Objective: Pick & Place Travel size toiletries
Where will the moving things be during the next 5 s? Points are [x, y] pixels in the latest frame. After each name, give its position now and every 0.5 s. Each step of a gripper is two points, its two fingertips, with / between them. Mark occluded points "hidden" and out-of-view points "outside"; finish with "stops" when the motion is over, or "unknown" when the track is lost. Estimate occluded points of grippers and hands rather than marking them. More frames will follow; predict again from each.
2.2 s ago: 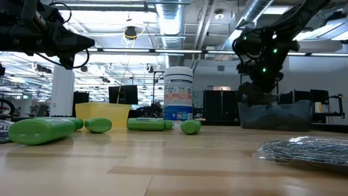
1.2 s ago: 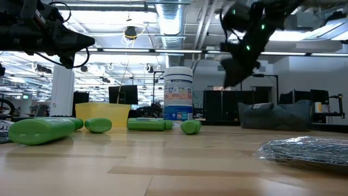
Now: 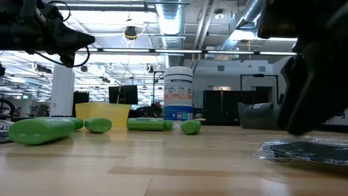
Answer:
black comb in clear wrapper: [309, 151] [305, 135] [301, 119] [297, 128] [301, 135] [302, 135] [300, 128] [294, 131] [293, 130] [282, 122] [288, 78]
robot's right gripper: [291, 136]/[280, 129] [293, 146]/[289, 143] [275, 119]/[275, 118] [288, 48]/[288, 48] [299, 33]/[298, 33] [323, 95]/[313, 92] [340, 134]/[327, 128] [344, 148]/[328, 143] [334, 146]/[332, 145] [309, 115]/[309, 115] [328, 66]/[328, 66]

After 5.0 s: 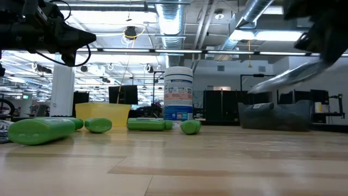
black comb in clear wrapper: [288, 78] [345, 60] hidden hidden hidden hidden hidden hidden hidden hidden hidden
robot's right gripper: [328, 66]/[328, 66] outside outside outside outside outside outside outside outside outside outside

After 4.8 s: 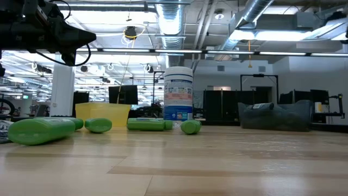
black comb in clear wrapper: [176, 125] [176, 125] [176, 125] [176, 125] [176, 125] [176, 125] [176, 125] [178, 116] [184, 95] [247, 45] [337, 28]
robot's right gripper: outside outside outside [210, 37]/[209, 39] [179, 93]/[190, 96] [164, 118]/[176, 118] [169, 123]/[178, 123] [174, 123]/[174, 123] [181, 87]/[181, 87] [242, 43]/[242, 43] outside

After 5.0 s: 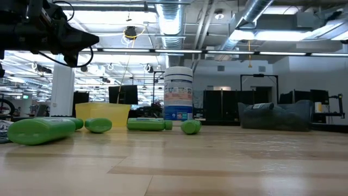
robot's right gripper: outside outside outside outside outside outside outside outside [291, 21]/[290, 21] [135, 1]/[137, 10] [44, 43]/[65, 47]

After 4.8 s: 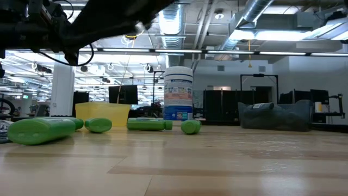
black comb in clear wrapper: [7, 132] [7, 132] [7, 132] [9, 132] [13, 131] [16, 131] [16, 131] [16, 131] [13, 129] [17, 116] [74, 96]
green shampoo bottle: [41, 131] [41, 131] [41, 131] [77, 132] [121, 133] [165, 134] stops
robot's right gripper: [75, 30]/[91, 35] outside/[24, 60] [14, 96]/[37, 94] [47, 127]/[62, 121] [108, 125]/[114, 119] [55, 103]/[60, 98] [37, 87]/[46, 85] [27, 120]/[37, 114] [32, 139]/[42, 134] [42, 137]/[43, 137] [91, 78]/[91, 78]

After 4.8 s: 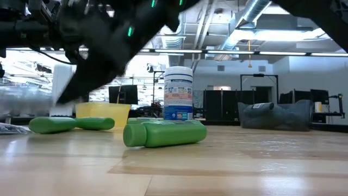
black comb in clear wrapper: [24, 101] [149, 89] [267, 65] [332, 41] hidden hidden hidden hidden hidden hidden hidden
robot's right gripper: [62, 103]/[62, 103] [171, 65]/[171, 65] [295, 37]/[295, 37] outside outside outside outside outside outside outside outside

